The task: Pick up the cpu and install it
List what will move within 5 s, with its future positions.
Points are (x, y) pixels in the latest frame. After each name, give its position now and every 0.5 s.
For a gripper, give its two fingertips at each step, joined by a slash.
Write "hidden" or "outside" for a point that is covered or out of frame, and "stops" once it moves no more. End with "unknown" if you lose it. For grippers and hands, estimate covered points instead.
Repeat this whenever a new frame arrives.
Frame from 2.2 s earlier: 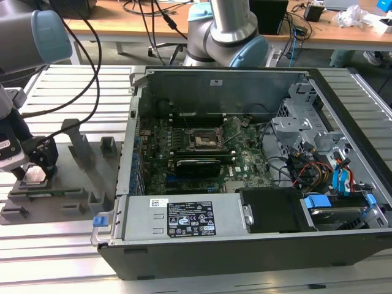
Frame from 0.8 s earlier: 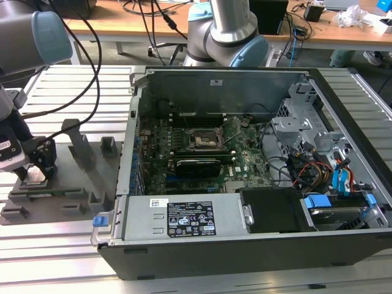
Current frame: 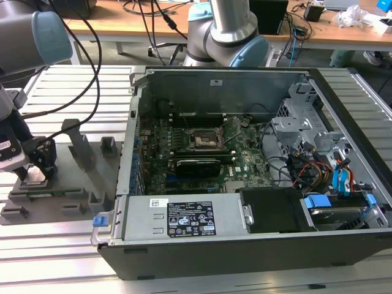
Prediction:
silver square CPU: (35, 176) (34, 175) (32, 173) (31, 171) (30, 169) (28, 167) (26, 165) (25, 163) (23, 161) (22, 159) (20, 158)
gripper: (49, 176)/(28, 178) (49, 176)/(28, 178) (48, 174)/(26, 175) (46, 172)/(25, 174) (45, 170)/(23, 171) (43, 167)/(21, 169) (42, 165)/(19, 167) (41, 164)/(18, 165) (39, 162)/(16, 164) (38, 160)/(15, 162) (37, 159)/(14, 161)

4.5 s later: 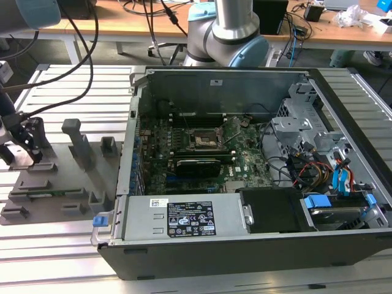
silver square CPU: (22, 159) (20, 158) (19, 156) (18, 155) (14, 150) (10, 146) (8, 143) (7, 141) (5, 139) (3, 136) (2, 134)
gripper: (38, 160)/(15, 162) (37, 159)/(14, 161) (36, 158)/(13, 159) (35, 156)/(12, 158) (34, 154)/(10, 156) (29, 147)/(4, 149) (28, 145)/(3, 147) (27, 144)/(1, 145) (25, 141)/outside (23, 138)/outside (22, 136)/outside

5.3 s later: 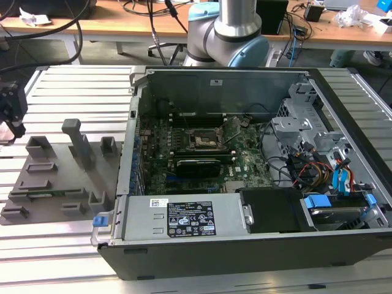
silver square CPU: (1, 133) (0, 130) (0, 127) (0, 124) (0, 121) (0, 117) hidden hidden hidden hidden hidden
gripper: (21, 135)/outside (20, 133)/outside (18, 131)/outside (16, 129)/outside (15, 124)/outside (11, 118)/outside (7, 111)/outside (2, 104)/outside stops

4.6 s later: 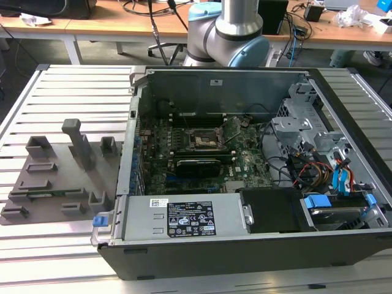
silver square CPU: hidden hidden hidden (0, 99) (5, 99) (17, 99) (26, 99) (34, 99) (42, 99) (50, 99) (56, 99)
gripper: (0, 101)/outside (2, 101)/outside (7, 101)/outside (17, 101)/outside (27, 101)/outside (37, 101)/(8, 103) (46, 101)/(17, 103) (54, 101)/(25, 103) (62, 101)/(34, 103) (70, 101)/(41, 103) (77, 101)/(48, 103)

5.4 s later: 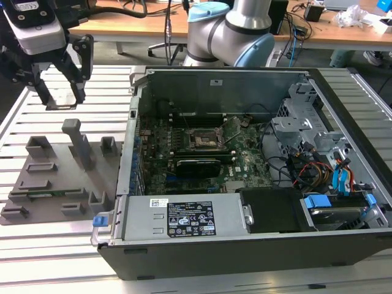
silver square CPU: (62, 99) (70, 99) (78, 99) (87, 99) (96, 99) (102, 99) (108, 99) (114, 100) (119, 101) (124, 101) (130, 102)
gripper: (83, 101)/(54, 103) (90, 101)/(62, 103) (97, 101)/(68, 103) (104, 101)/(77, 103) (113, 101)/(85, 103) (120, 102)/(93, 103) (125, 102)/(98, 103) (130, 102)/(103, 104) (136, 103)/(109, 104) (142, 104)/(115, 105) (146, 104)/(120, 106)

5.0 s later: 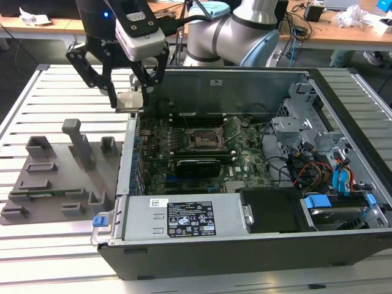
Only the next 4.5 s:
silver square CPU: (130, 102) (135, 103) (140, 104) (143, 106) (147, 107) (153, 108) (162, 110) (171, 111) (181, 112) (186, 113)
gripper: (146, 104)/(120, 106) (150, 105)/(123, 106) (155, 107)/(129, 108) (158, 108)/(132, 110) (161, 110)/(136, 111) (165, 111)/(140, 112) (171, 113)/(145, 114) (184, 113)/(160, 114) (193, 114)/(169, 115) (200, 115)/(176, 116)

